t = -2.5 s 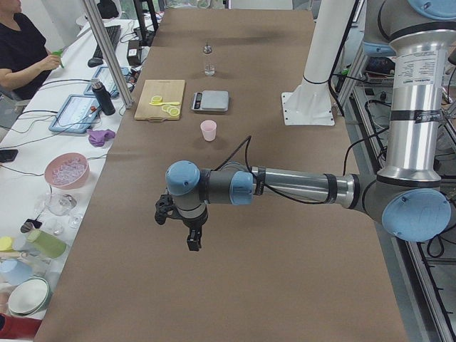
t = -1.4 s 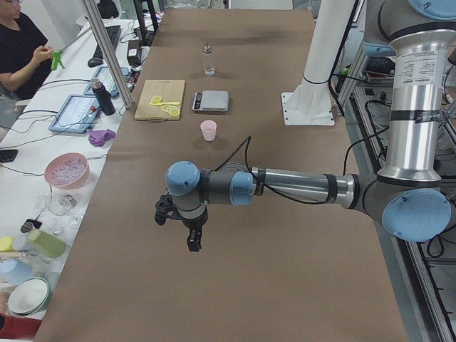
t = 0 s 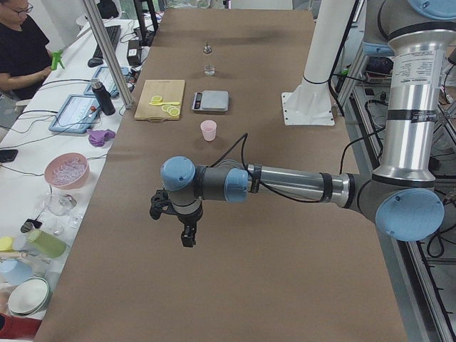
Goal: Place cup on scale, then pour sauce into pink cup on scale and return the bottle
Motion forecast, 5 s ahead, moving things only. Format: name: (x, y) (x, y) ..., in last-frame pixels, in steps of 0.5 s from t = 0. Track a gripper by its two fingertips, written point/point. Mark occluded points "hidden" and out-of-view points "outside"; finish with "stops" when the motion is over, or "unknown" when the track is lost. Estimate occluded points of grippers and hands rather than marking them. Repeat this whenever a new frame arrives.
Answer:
robot's left gripper: (193, 243)/(198, 218) (184, 236)/(192, 211) (184, 235)/(191, 211) (181, 222)/(186, 198) (181, 180)/(182, 160) (198, 143)/(194, 127) (211, 136)/(208, 122) (211, 136)/(209, 122) (212, 139)/(210, 127) (212, 141)/(210, 131) (212, 138)/(211, 130)

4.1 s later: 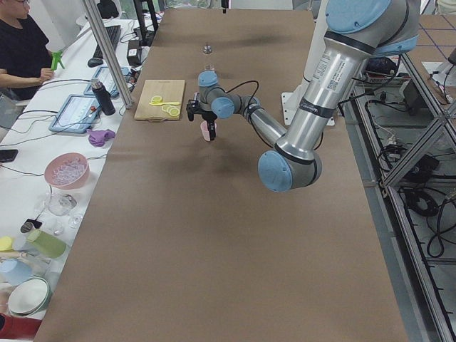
pink plastic cup: (209, 130) (209, 130) (209, 130) (209, 130) (208, 120) (207, 105) (206, 90) (208, 88) (211, 90) stops
robot's left gripper: (212, 140)/(211, 128) (212, 140)/(211, 132) (212, 137)/(211, 130) (212, 135)/(211, 132) (208, 126)/(208, 126) (206, 107)/(205, 106) (209, 88)/(208, 88) (214, 91)/(214, 91) (216, 92)/(216, 92) (216, 93)/(216, 93) (219, 95)/(213, 85)

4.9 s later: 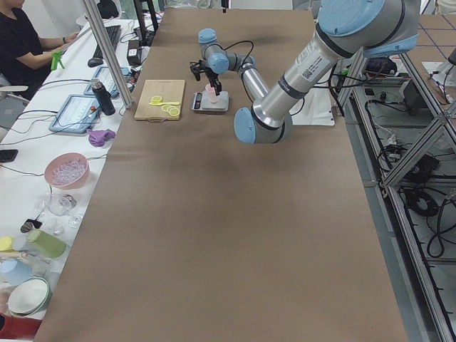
robot's left gripper: (218, 95)/(213, 87) (218, 97)/(212, 85) (219, 100)/(213, 88) (218, 101)/(212, 89) (218, 105)/(212, 93) (216, 107)/(211, 95) stops
robot's right gripper: (225, 12)/(228, 7) (225, 9)/(226, 5) (227, 17)/(223, 11) (227, 37)/(224, 31) (226, 48)/(223, 41) (221, 52)/(218, 45) (219, 58)/(216, 51) (218, 61)/(215, 54) (217, 63)/(214, 55) (214, 64)/(211, 55) (212, 65)/(209, 56)

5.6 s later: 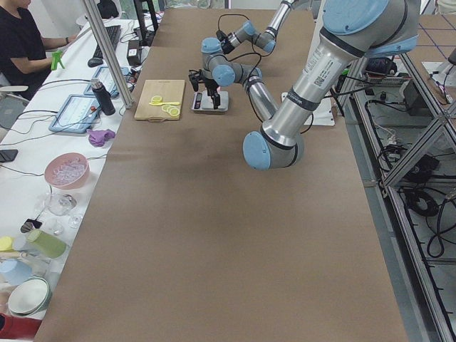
clear glass sauce bottle: hidden hidden hidden hidden (197, 49) (197, 50) (199, 51) (201, 53) (203, 56) stops
robot's left gripper: (216, 109)/(210, 97) (215, 109)/(210, 97) (215, 109)/(210, 97) (215, 109)/(210, 97) (213, 112)/(209, 99) (210, 118)/(207, 105) (210, 123)/(207, 109) (210, 123)/(207, 110) (210, 124)/(207, 111) (209, 126)/(207, 113) (207, 136)/(207, 122)
robot's right gripper: (211, 65)/(208, 57) (210, 65)/(207, 57) (209, 65)/(207, 58) (203, 61)/(201, 55) (197, 55)/(195, 48) (196, 54)/(194, 44) (198, 57)/(196, 46) (200, 55)/(197, 44) (204, 58)/(201, 47) (206, 61)/(203, 51) (206, 60)/(202, 51)

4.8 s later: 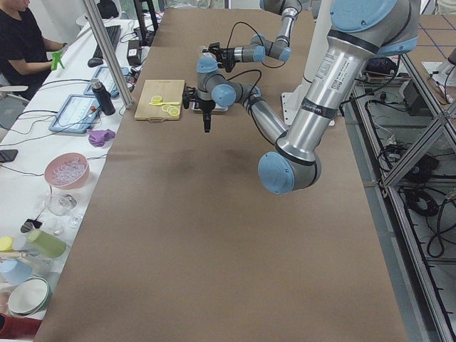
clear glass sauce bottle: (206, 57) (204, 58) (203, 58) (202, 58) (202, 58) (202, 58) (203, 54) (205, 50) (206, 46) stops
robot's left gripper: (207, 131)/(207, 118) (207, 139)/(208, 126) (207, 140)/(208, 127) (207, 141)/(208, 128) (207, 141)/(208, 128) (207, 141)/(208, 127) (207, 140)/(208, 127) (207, 138)/(208, 125) stops
robot's right gripper: (206, 60)/(203, 51) (205, 60)/(202, 51) (203, 61)/(200, 52) (203, 60)/(200, 52) (203, 59)/(200, 51) (203, 62)/(200, 52) (205, 67)/(202, 55) (207, 58)/(204, 47) (206, 52)/(204, 43) stops

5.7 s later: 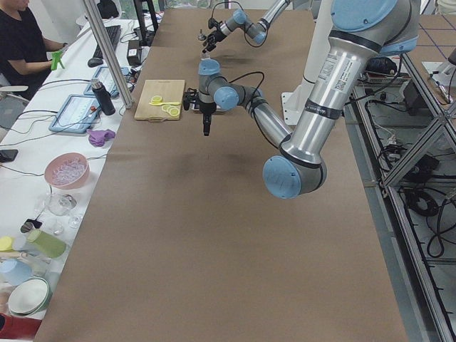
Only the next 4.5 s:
robot's left gripper: (207, 135)/(208, 122) (207, 136)/(208, 122) (205, 138)/(207, 125) (206, 142)/(207, 129) (203, 142)/(204, 128) (190, 145)/(191, 131) (175, 152)/(177, 136) (177, 184)/(181, 163) (193, 225)/(198, 200) (209, 243)/(211, 217)
robot's right gripper: (204, 51)/(204, 44) (208, 48)/(209, 40) (220, 40)/(219, 34) (214, 19)/(214, 17) (203, 5)/(204, 4) (204, 5)/outside outside outside (221, 3)/outside (223, 7)/(224, 1)

